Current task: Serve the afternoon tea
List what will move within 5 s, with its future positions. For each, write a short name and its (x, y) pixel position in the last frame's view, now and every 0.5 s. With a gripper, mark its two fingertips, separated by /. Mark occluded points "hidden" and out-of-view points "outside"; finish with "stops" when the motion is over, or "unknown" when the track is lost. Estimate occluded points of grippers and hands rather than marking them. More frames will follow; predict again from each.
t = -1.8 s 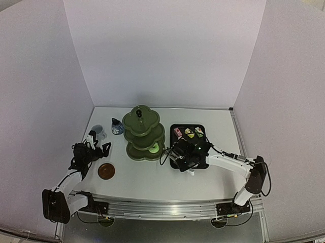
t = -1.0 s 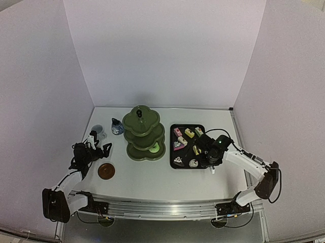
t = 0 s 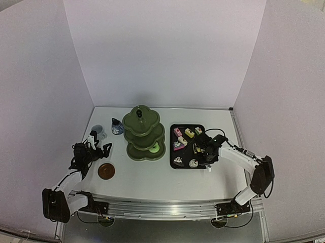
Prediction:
metal tongs with white handle: (203, 156) (186, 151) (162, 164) (153, 159) (152, 157) (151, 156) (152, 156) (164, 161) (184, 159) (192, 147) (192, 142)
yellow cake wedge: (198, 149) (172, 139) (144, 160) (138, 153) (139, 151) stops
right gripper: (200, 157)/(205, 154) (186, 153)/(189, 150) (163, 166)/(165, 161) (152, 160)/(155, 157) (150, 158)/(152, 155) (149, 158)/(152, 154) (150, 158)/(154, 154) (160, 162)/(164, 157) (181, 160)/(185, 156) (190, 149)/(194, 145) (190, 144)/(194, 140)

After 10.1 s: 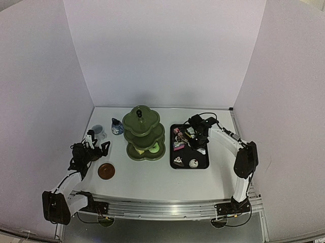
metal tongs with white handle: (190, 143) (190, 125) (182, 115) (170, 124) (166, 128) (164, 129) (168, 130) (175, 131) (184, 130) (189, 137) (188, 138)
cream rectangular cake: (179, 139) (179, 118) (170, 106) (156, 115) hidden hidden hidden hidden hidden hidden hidden
right gripper: (189, 144)/(192, 141) (189, 128)/(193, 124) (183, 118)/(186, 115) (170, 126)/(173, 123) (166, 131)/(169, 127) (164, 132)/(167, 127) (168, 133)/(172, 128) (175, 134)/(179, 130) (184, 134)/(189, 130) (187, 139)/(192, 135) (187, 140)/(191, 136)

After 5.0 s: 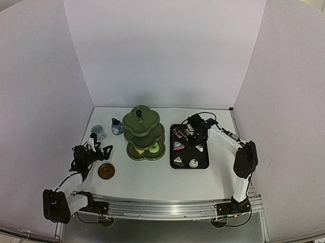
metal tongs with white handle: (188, 138) (188, 139) (187, 136) (180, 136) (174, 137) (171, 138) (174, 137) (184, 135) (193, 134) (200, 135) (202, 139)
pink rectangular cake: (178, 133) (179, 132) (175, 129) (165, 127) (158, 129) (155, 131) stops
right gripper: (187, 140)/(191, 136) (187, 140)/(190, 137) (186, 138)/(189, 135) (180, 139)/(183, 135) (174, 140)/(177, 136) (171, 140)/(174, 136) (173, 139)/(177, 135) (182, 137)/(186, 133) (191, 136)/(196, 132) (197, 136)/(202, 133) (199, 140)/(204, 137)

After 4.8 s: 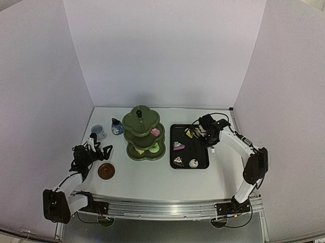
metal tongs with white handle: (203, 139) (200, 140) (197, 138) (191, 138) (175, 150) (154, 158) (148, 150) (145, 143) (145, 142) (146, 143) (150, 145)
yellow rectangular cake: (189, 133) (190, 133) (188, 130) (180, 127) (158, 139) (134, 150) (131, 140) (130, 132) stops
left gripper: (94, 134)/(112, 146) (94, 134)/(112, 146) (93, 133)/(111, 145) (88, 133)/(108, 143) (86, 134)/(106, 142) stops
right gripper: (200, 140)/(205, 136) (198, 140)/(202, 137) (195, 140)/(199, 137) (191, 141)/(195, 138) (176, 153)/(180, 149) (156, 161)/(158, 157) (149, 153)/(152, 149) (144, 146)/(147, 142) (145, 144)/(147, 141) (144, 146)/(148, 141) (148, 147)/(152, 142)

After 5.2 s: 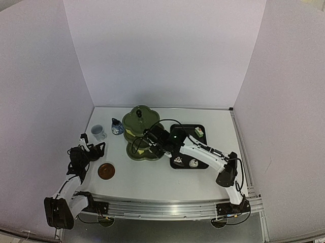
metal tongs with white handle: (151, 145) (166, 146) (190, 138) (196, 137) (204, 135) (208, 134) (207, 135) (207, 135) (207, 133) (206, 133) (196, 140)
green rectangular cake: (199, 132) hidden hidden hidden hidden (198, 132) (198, 132) (198, 132) (198, 131) (197, 130) (179, 133)
right gripper: (150, 148)/(153, 143) (165, 149)/(169, 145) (188, 142)/(193, 138) (194, 139)/(199, 136) (201, 136)/(206, 133) (205, 134)/(209, 131) (204, 135)/(208, 131) (204, 134)/(207, 131) (204, 133)/(208, 130) (204, 133)/(208, 130) (197, 144)/(201, 140)

